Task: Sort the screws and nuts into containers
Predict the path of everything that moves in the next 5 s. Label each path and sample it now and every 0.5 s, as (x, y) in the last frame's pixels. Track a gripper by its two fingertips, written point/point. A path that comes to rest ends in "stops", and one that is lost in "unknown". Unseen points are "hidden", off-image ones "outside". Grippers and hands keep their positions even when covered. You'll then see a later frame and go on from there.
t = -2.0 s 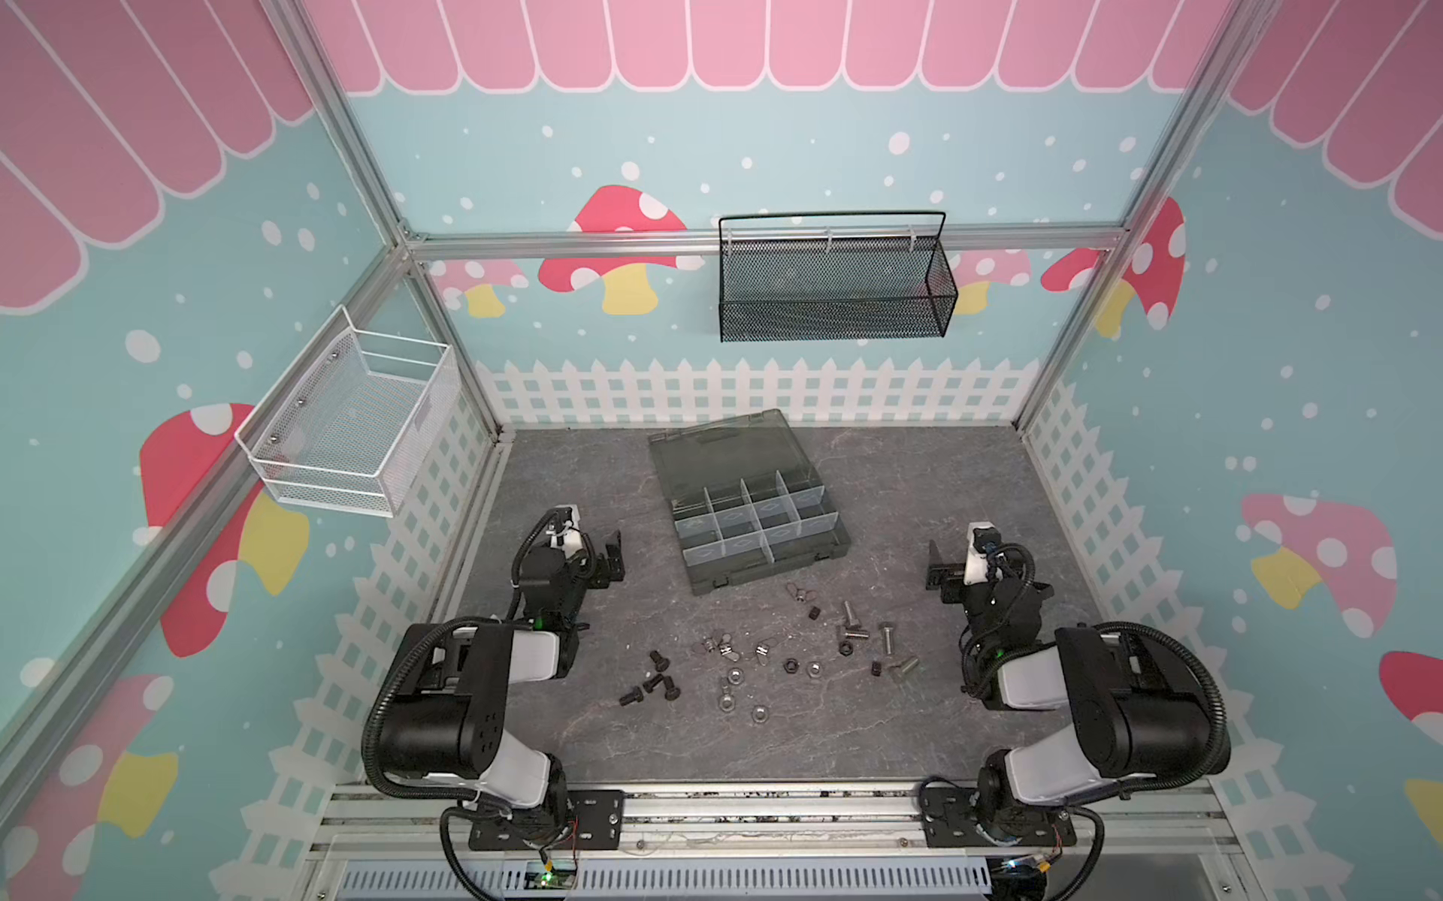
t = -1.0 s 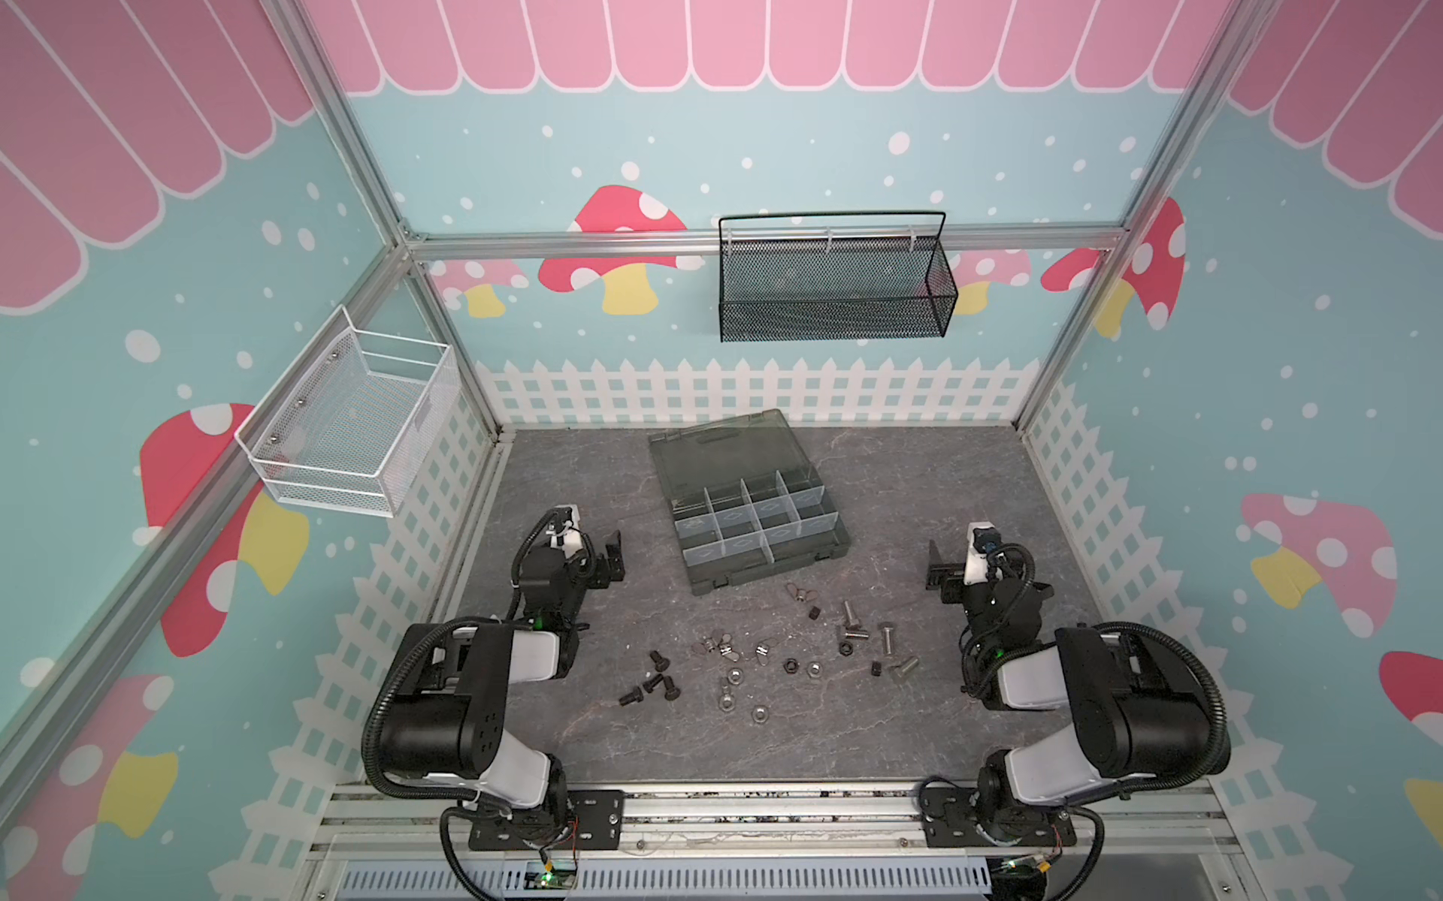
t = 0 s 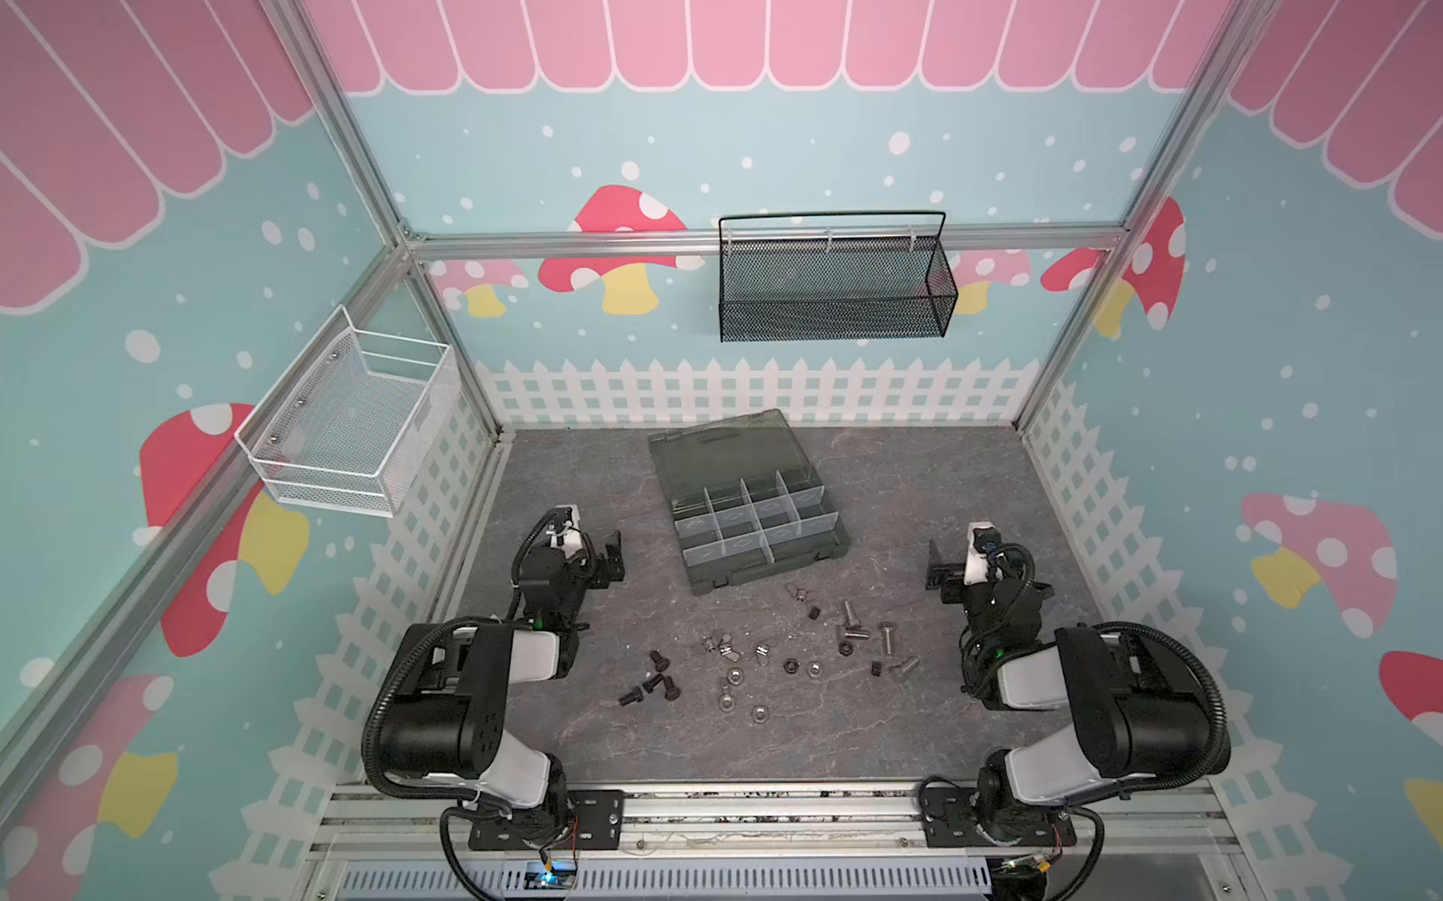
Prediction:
robot's left gripper: (565, 534)/(618, 534) (563, 533)/(616, 533) (542, 526)/(600, 519) (564, 552)/(621, 543) (628, 598)/(685, 596) (669, 619)/(711, 627) (685, 638)/(714, 646) (688, 636)/(716, 643) (675, 630)/(703, 635) stops
robot's right gripper: (934, 543)/(991, 539) (933, 542)/(990, 539) (954, 523)/(1012, 529) (961, 526)/(1020, 539) (925, 533)/(983, 545) (916, 543)/(972, 557) stops

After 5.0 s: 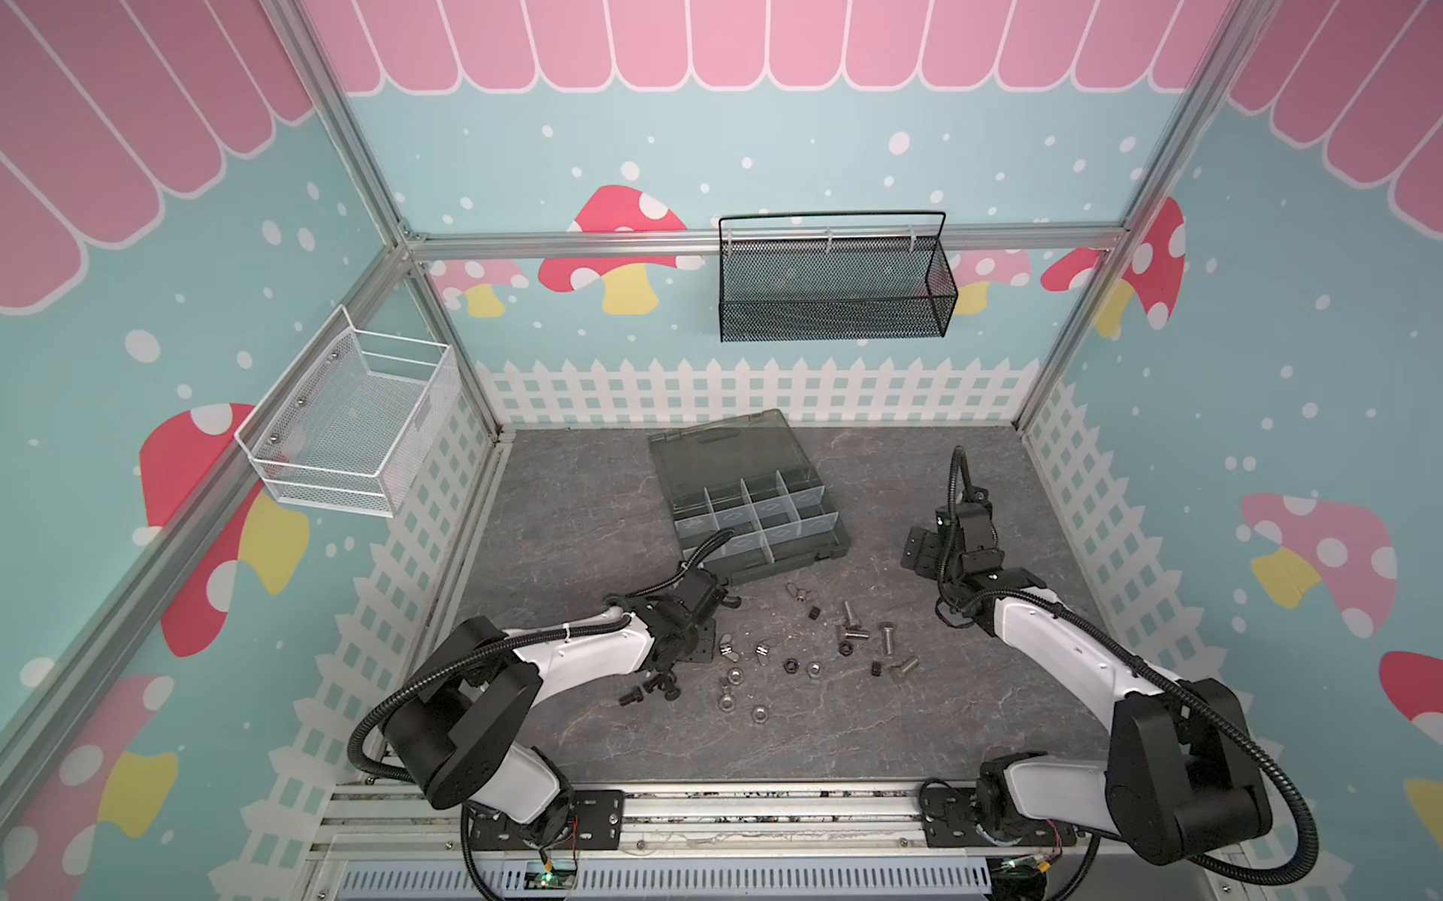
robot's left gripper: (683, 637)/(703, 639) (688, 631)/(704, 633) (684, 636)/(700, 637) (687, 636)/(696, 637) (697, 609)/(705, 610) (734, 541)/(741, 544) (741, 547)/(748, 550) (737, 551)/(752, 560) (734, 550)/(754, 561) (707, 602)/(732, 608) (710, 635)/(739, 641)

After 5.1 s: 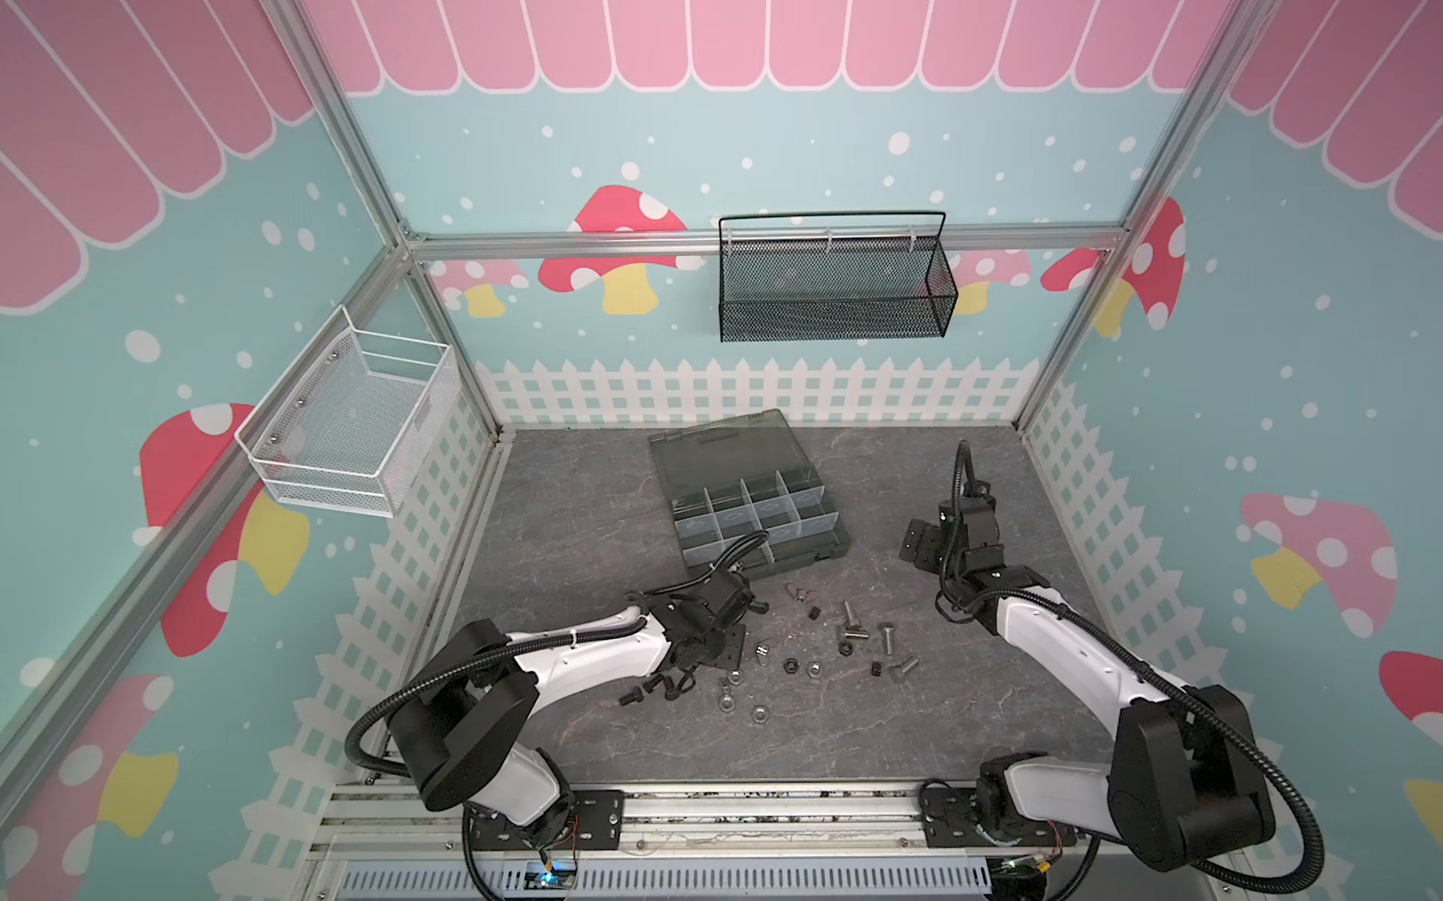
robot's left gripper: (710, 640)/(740, 646) (708, 647)/(737, 654) (707, 647)/(730, 653) (715, 643)/(730, 647) (719, 642)/(726, 644) (732, 589)/(739, 591) (736, 553)/(743, 554) (747, 549)/(754, 551) (746, 544)/(763, 550) (736, 536)/(760, 544) (733, 598)/(766, 609)

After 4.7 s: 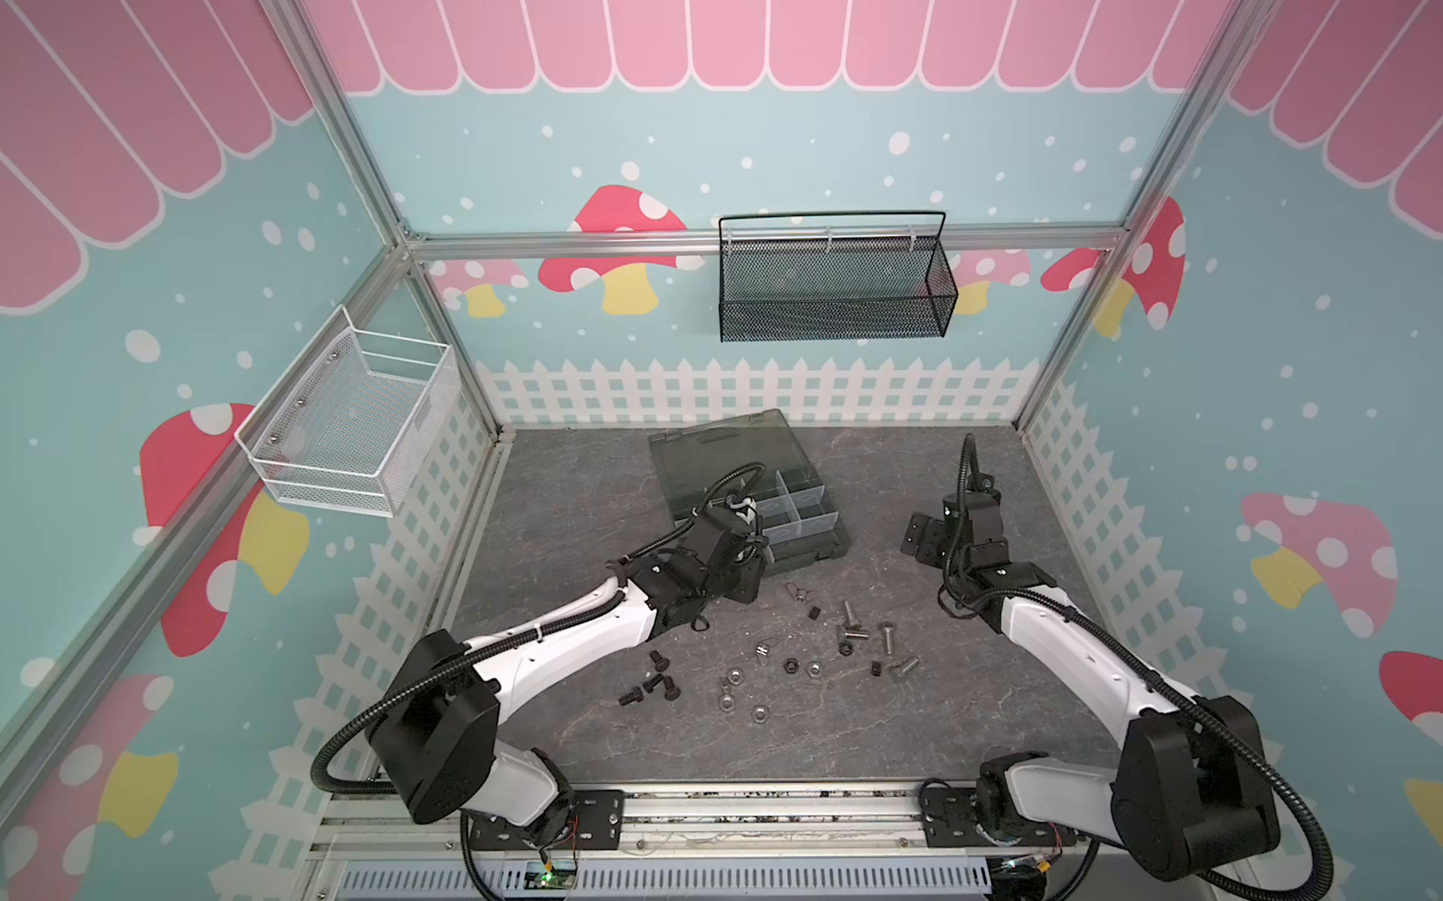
robot's left gripper: (735, 555)/(764, 564) (737, 613)/(771, 626) (741, 645)/(771, 659) (747, 644)/(775, 656) (752, 644)/(769, 653) (758, 646)/(763, 649) (742, 607)/(748, 610) (700, 549)/(706, 550) (701, 552)/(707, 553) (696, 554)/(713, 557) (716, 545)/(737, 550)

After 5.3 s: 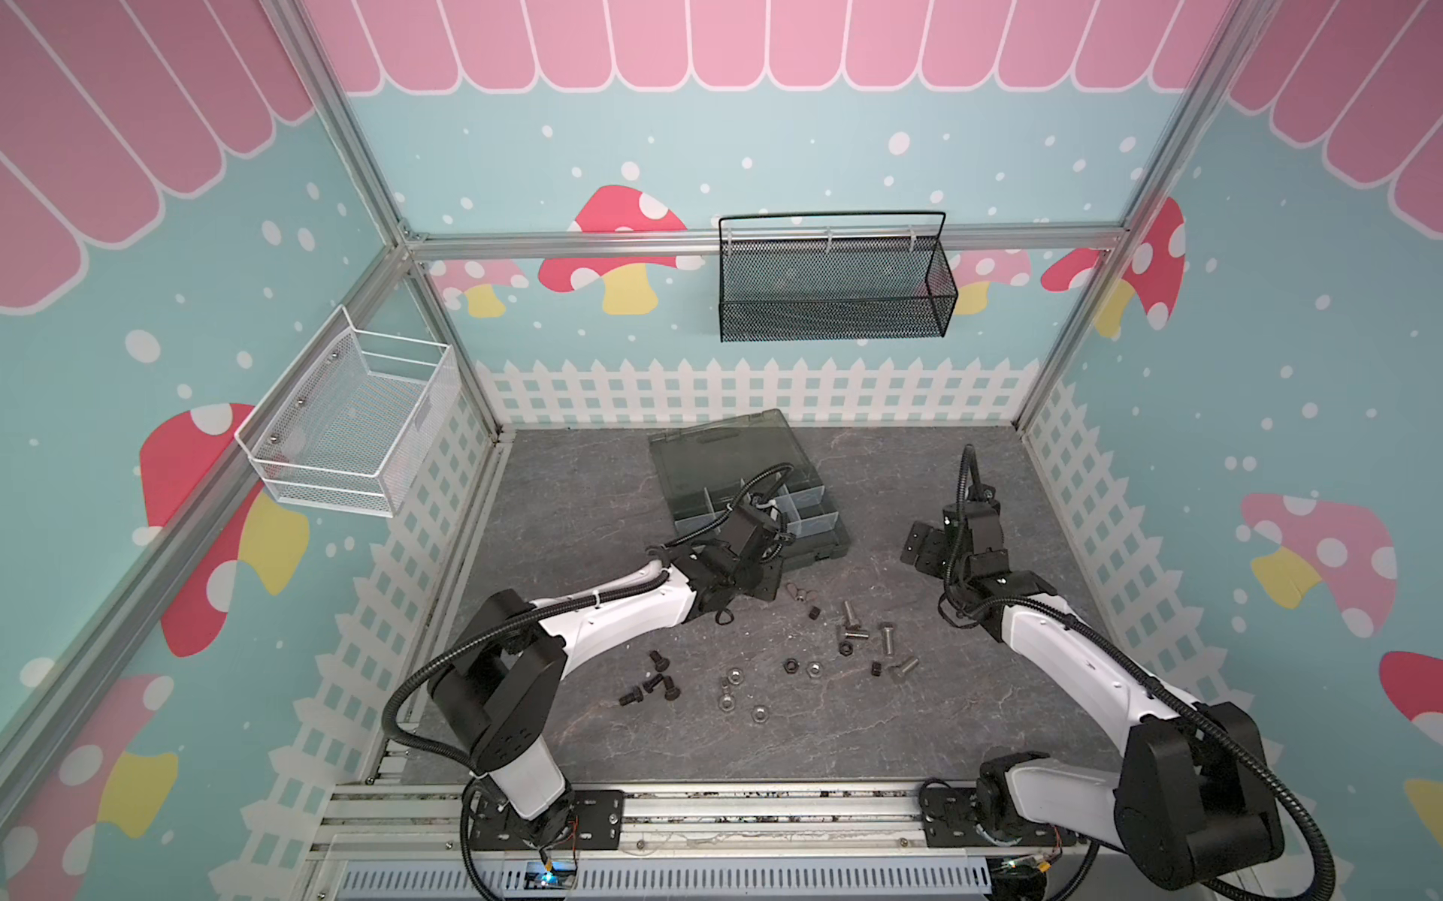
robot's left gripper: (756, 560)/(779, 568) (795, 593)/(818, 602) (798, 592)/(831, 603) (798, 594)/(830, 604) (801, 584)/(832, 599) (796, 577)/(821, 595) (798, 586)/(820, 602) (799, 593)/(819, 607) (802, 597)/(812, 604) (804, 598)/(810, 601) (794, 586)/(812, 596)

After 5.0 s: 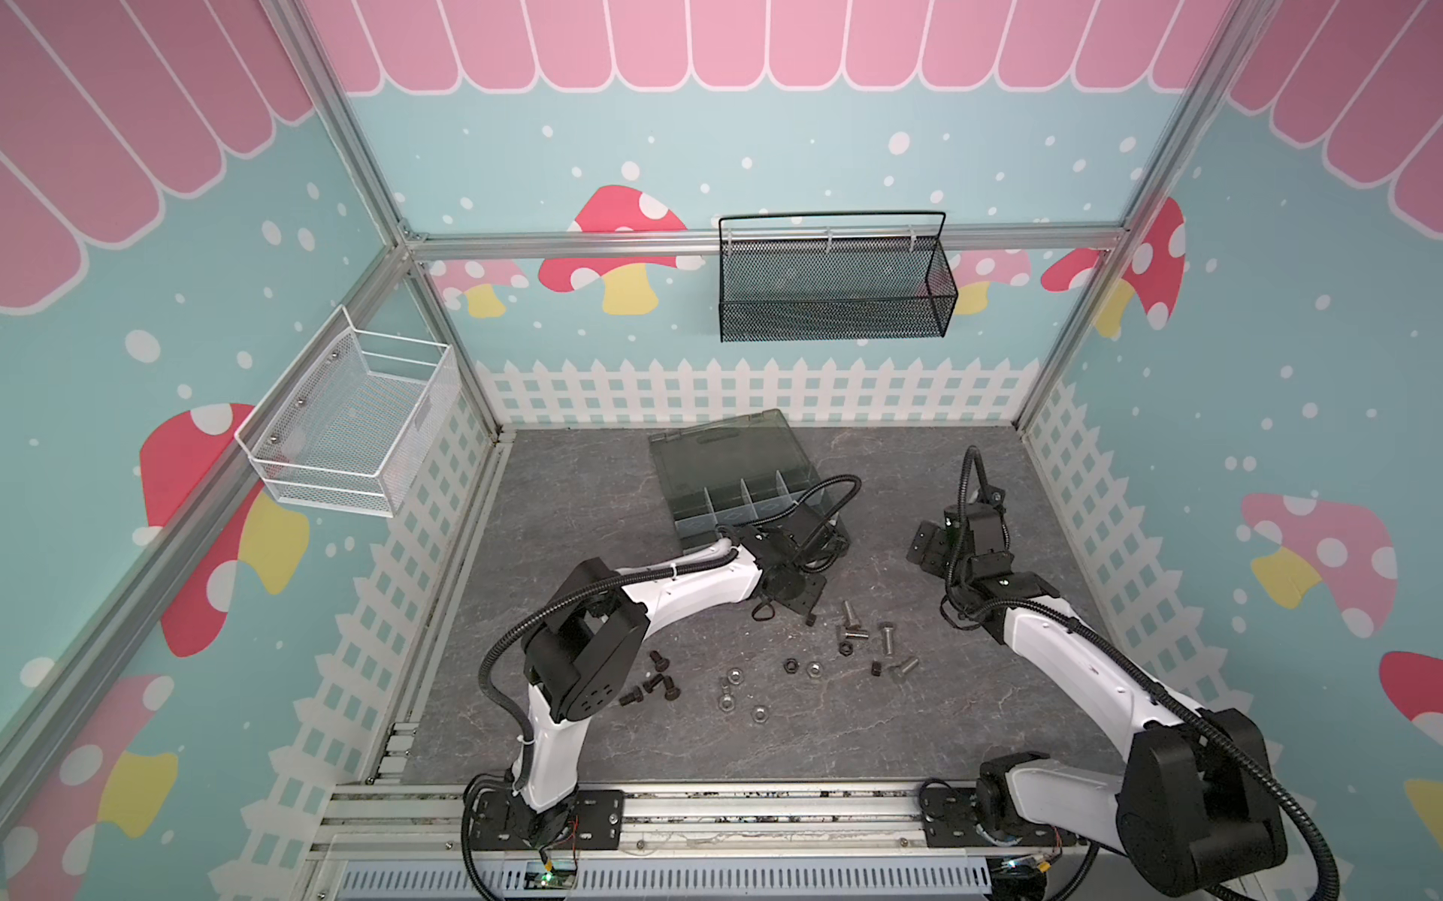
robot's left gripper: (794, 586)/(812, 596) (804, 586)/(826, 598) (810, 588)/(827, 596) (814, 592)/(816, 593) (804, 580)/(808, 582) (761, 542)/(765, 543) (755, 553)/(760, 555) (748, 551)/(766, 558) (724, 548)/(754, 555) (685, 559)/(733, 563) (672, 561)/(723, 560)
robot's right gripper: (923, 534)/(979, 554) (927, 532)/(982, 552) (927, 532)/(983, 553) (927, 533)/(983, 553) (927, 533)/(983, 553) (926, 533)/(981, 553) (925, 533)/(981, 553) (921, 534)/(977, 553) (909, 559)/(953, 569) (882, 625)/(910, 629) (883, 645)/(905, 647)

